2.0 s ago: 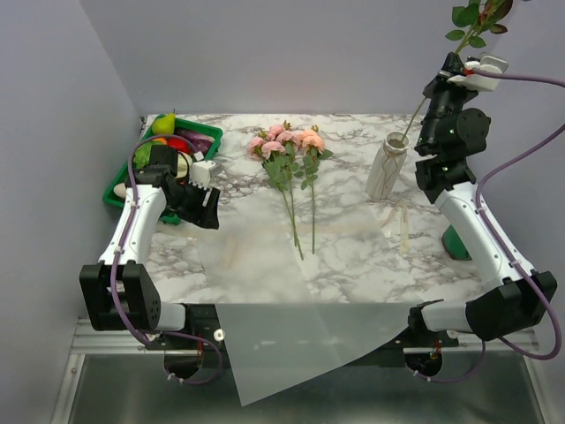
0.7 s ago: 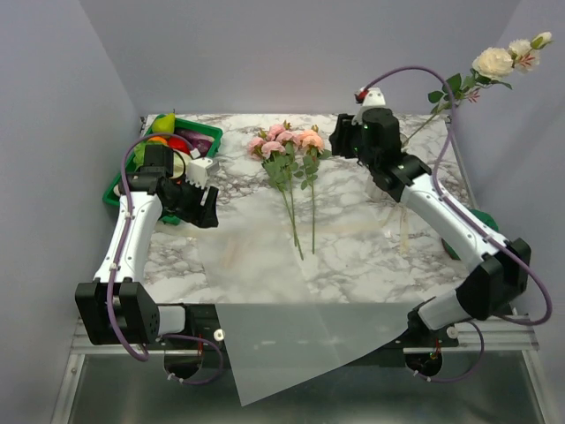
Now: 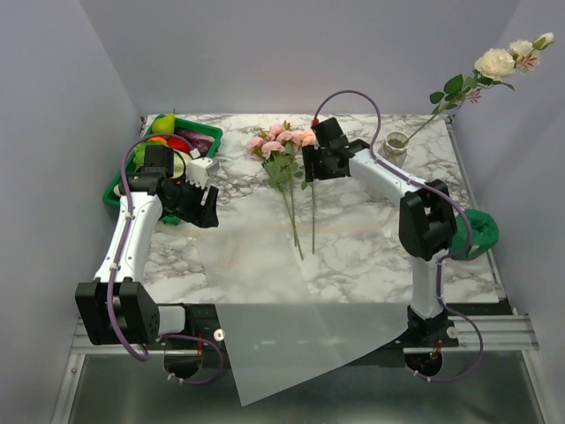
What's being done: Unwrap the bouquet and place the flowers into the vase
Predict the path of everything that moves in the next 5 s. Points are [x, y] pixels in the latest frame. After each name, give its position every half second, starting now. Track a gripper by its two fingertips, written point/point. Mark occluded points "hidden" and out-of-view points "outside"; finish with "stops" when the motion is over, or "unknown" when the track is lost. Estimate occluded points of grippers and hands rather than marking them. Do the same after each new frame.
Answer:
peach rose stem: [312, 173] [312, 173] [312, 173] [312, 151] [347, 104] [392, 51] [417, 53] [412, 64] [403, 83] [391, 108] [391, 108]
robot's right gripper: [307, 180]/[324, 177] [305, 188]/[320, 186] [310, 188]/[314, 188] [311, 172]/[313, 172] [334, 93]/[336, 93] [386, 62]/[388, 61] [413, 56]/[415, 55] [409, 75]/[411, 74] [385, 105]/[409, 105] [348, 149]/[369, 146] [297, 168]/[310, 164]

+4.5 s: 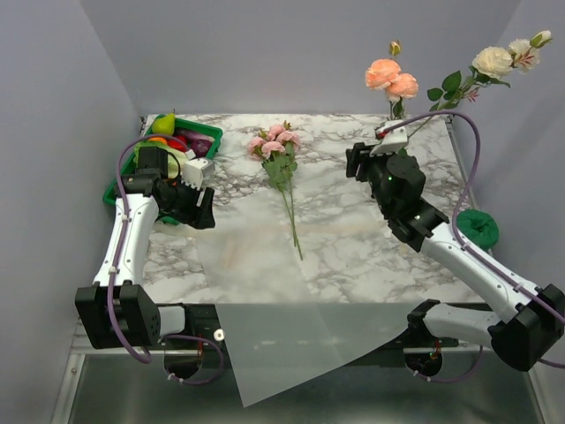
pink rose stem: [286, 170] [286, 170] [286, 170] [286, 170] [286, 170] [289, 168] [305, 73] [396, 51] [449, 51] [448, 59] [441, 75]
robot's right gripper: [348, 149]/[369, 146] [297, 168]/[310, 165] [288, 182]/[299, 178] [288, 188]/[298, 185] [289, 188]/[295, 187] [295, 184]/[295, 184] [311, 107]/[311, 107] [395, 70]/[395, 70] [438, 69]/[438, 69] [438, 69]/[438, 69] [427, 98]/[427, 98]

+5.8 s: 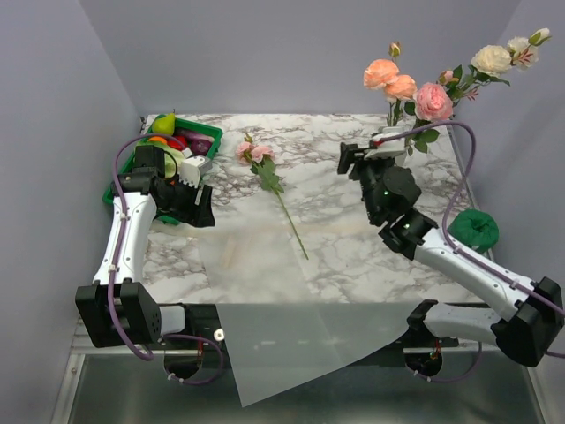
pink rose stem: [271, 182] [271, 182] [271, 182] [271, 182] [271, 182] [311, 119] [350, 55] [422, 51] [445, 53] [440, 60] [426, 75]
robot's right gripper: [342, 142]/[368, 141] [273, 165]/[293, 155] [268, 198]/[282, 189] [273, 199]/[285, 193] [274, 196]/[277, 195] [275, 179]/[275, 179] [349, 71]/[349, 71] [435, 57]/[435, 57] [438, 65]/[438, 65] [430, 73]/[430, 73] [406, 81]/[437, 85]

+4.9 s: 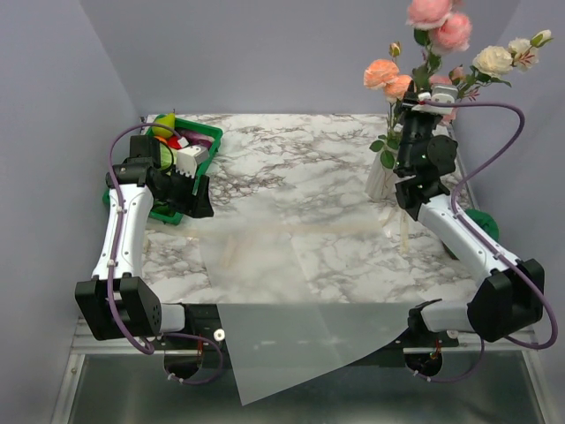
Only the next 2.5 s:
pink rose stem: [428, 69] [417, 102] [410, 118] [408, 121] stops
robot's right gripper: [413, 80]/[432, 82] [413, 79]/[456, 86] [406, 92]/[448, 97] [400, 141]/[439, 138] [363, 184]/[393, 176] [352, 190]/[380, 181]

